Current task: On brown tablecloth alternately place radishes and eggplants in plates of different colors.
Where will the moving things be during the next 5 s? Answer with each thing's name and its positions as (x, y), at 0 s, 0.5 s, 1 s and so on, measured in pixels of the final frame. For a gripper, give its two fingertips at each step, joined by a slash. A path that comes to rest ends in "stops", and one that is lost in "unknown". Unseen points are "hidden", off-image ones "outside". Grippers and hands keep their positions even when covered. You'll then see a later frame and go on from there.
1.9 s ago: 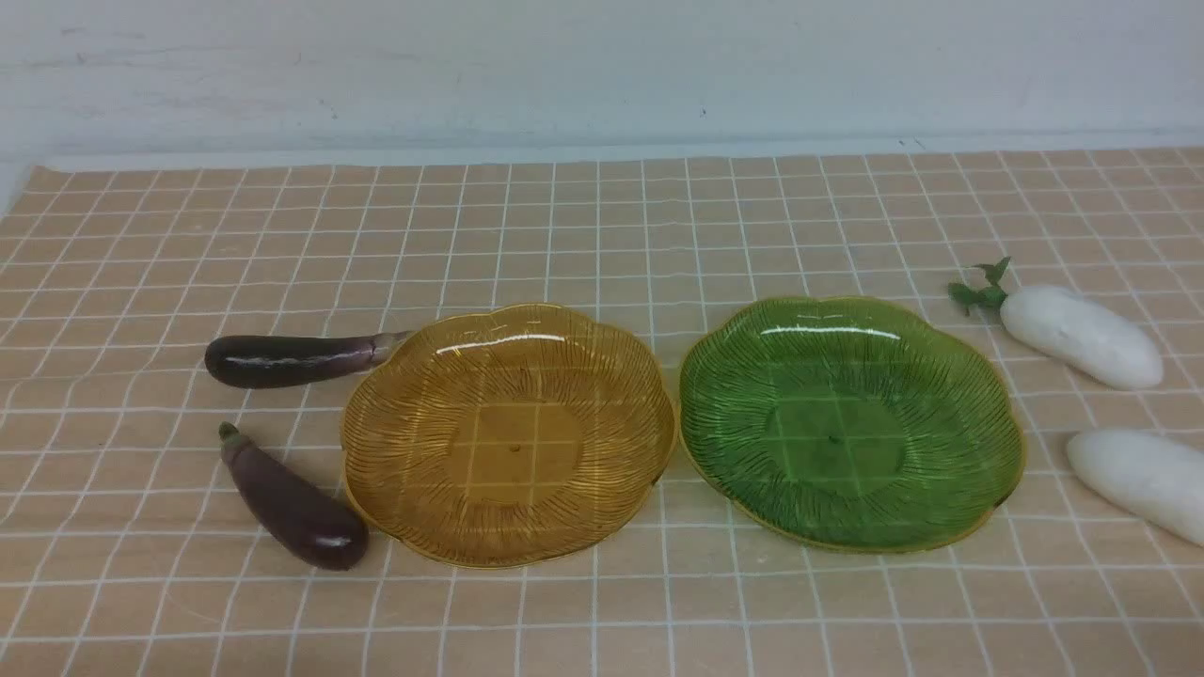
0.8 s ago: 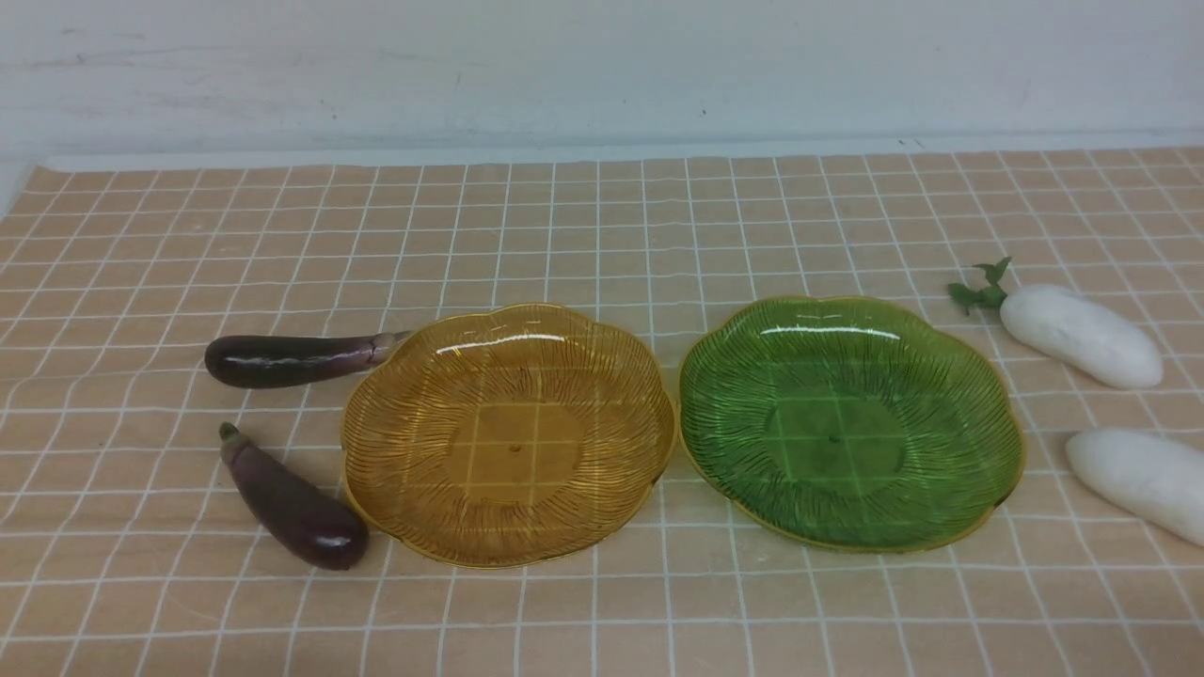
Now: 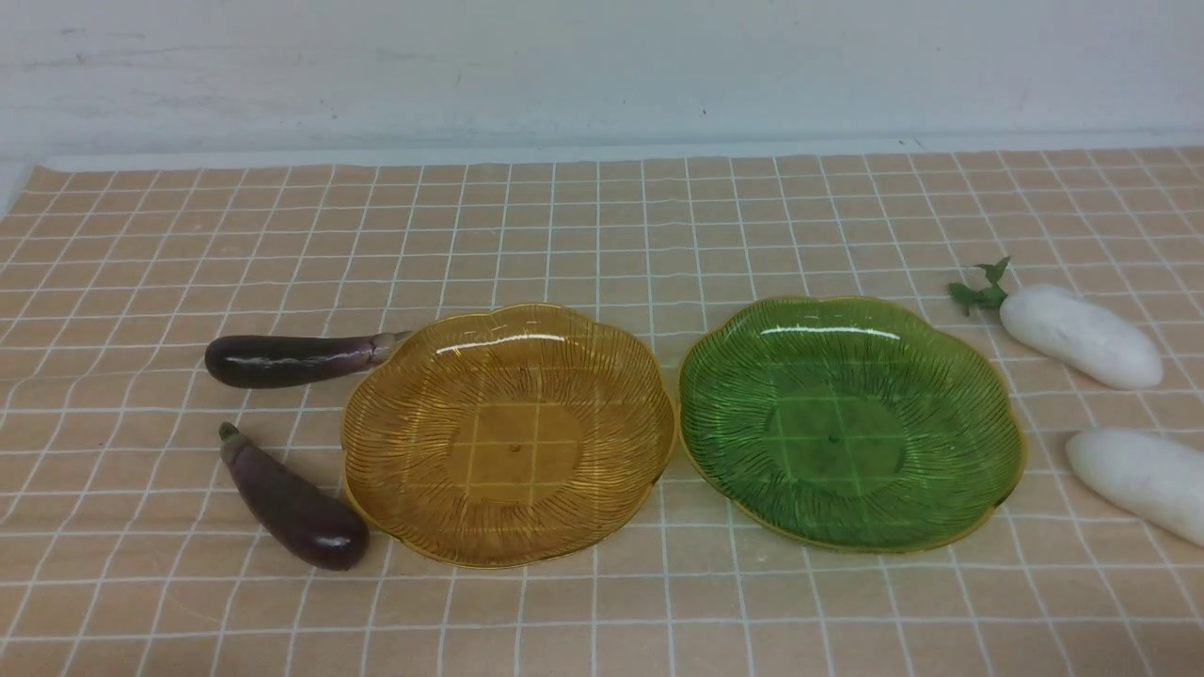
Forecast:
purple eggplant with green stem: (293, 504) (293, 504) (293, 504) (293, 504) (287, 515) (353, 460) (447, 421) (527, 448) stops
dark purple eggplant with pale stem: (297, 359) (297, 359) (297, 359) (297, 359) (297, 359) (297, 359) (297, 359) (297, 359) (297, 359) (288, 344) (265, 286)
robot's left gripper: outside (159, 661)/(159, 661) (143, 623)/(149, 621) (114, 525)/(211, 488) (215, 507)/(293, 467) (231, 404)/(267, 394) (422, 376)/(489, 376) (263, 319)/(265, 319) (275, 328)/(317, 353) (280, 336)/(316, 363) (262, 271)/(289, 283)

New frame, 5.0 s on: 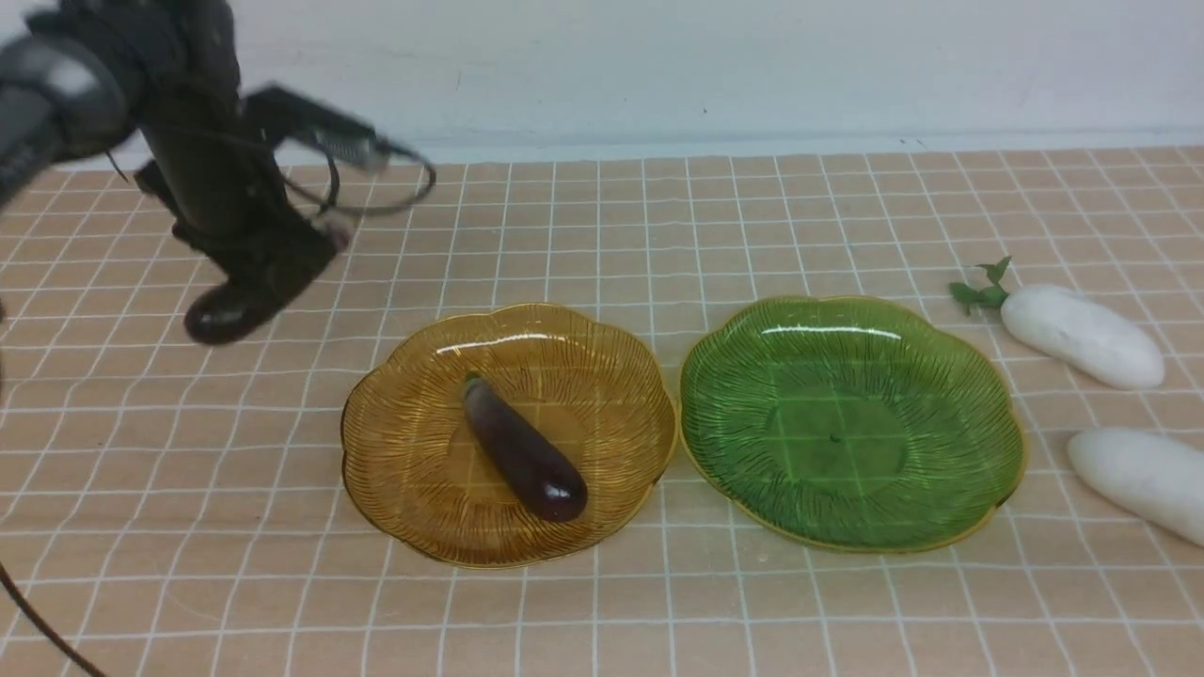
dark purple eggplant with pale stem: (265, 286) (416, 391) (418, 421) stops
white radish with green leaves: (1153, 481) (1153, 481) (1153, 481) (1162, 486) (1172, 478) (1091, 436) (861, 416) (794, 410) (768, 408) stops
white radish with green leaves: (1074, 333) (1074, 333) (1074, 333) (1074, 333) (1074, 333) (1074, 333) (1074, 333) (1074, 333) (1074, 333) (1055, 291) (1035, 249)
robot's left gripper: (262, 271)/(289, 283) (400, 386)/(435, 388) (401, 376)/(469, 384) (429, 363)/(431, 363) stops
robot's right gripper: outside outside outside (1119, 469)/(1187, 439) (1134, 526)/outside (1067, 378)/(1148, 356) (756, 399)/(823, 389) (849, 324)/(915, 318) (1065, 295)/(1073, 294) (1019, 348)/(1101, 318) (1007, 278)/(1072, 269)

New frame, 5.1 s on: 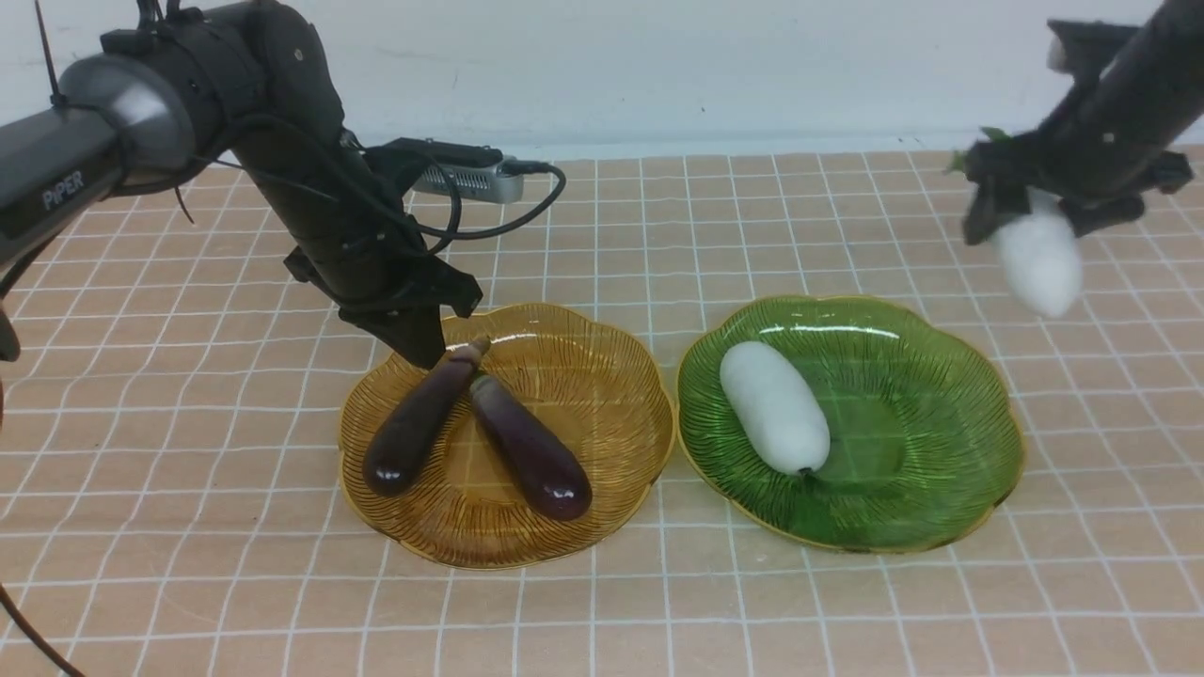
white radish with green leaves: (1031, 241) (894, 399) (862, 416) stops
robot's left gripper: (438, 363)/(438, 363) (438, 363)/(438, 363) (437, 363)/(437, 363) (437, 363)/(437, 363) (437, 363)/(437, 363) (437, 361)/(437, 361) (437, 362)/(437, 362) (345, 224)/(345, 224) (161, 139)/(161, 139) (76, 525)/(76, 525) (181, 645)/(181, 645)
robot's right gripper: (977, 254)/(1042, 253) (825, 407)/(892, 395) (941, 359)/(993, 348) outside outside outside outside outside outside stops

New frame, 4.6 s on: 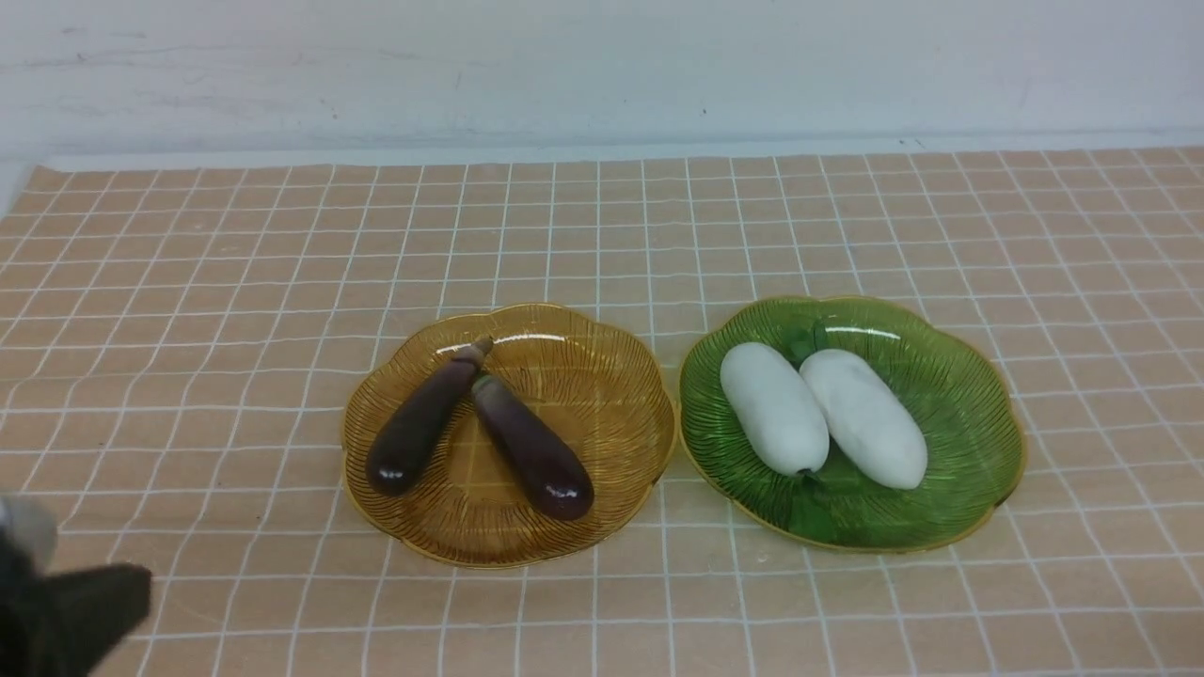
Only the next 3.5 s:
robot's left gripper: (114, 583)/(114, 583) (192, 672)/(192, 672) (183, 673)/(183, 673) outside outside outside stops

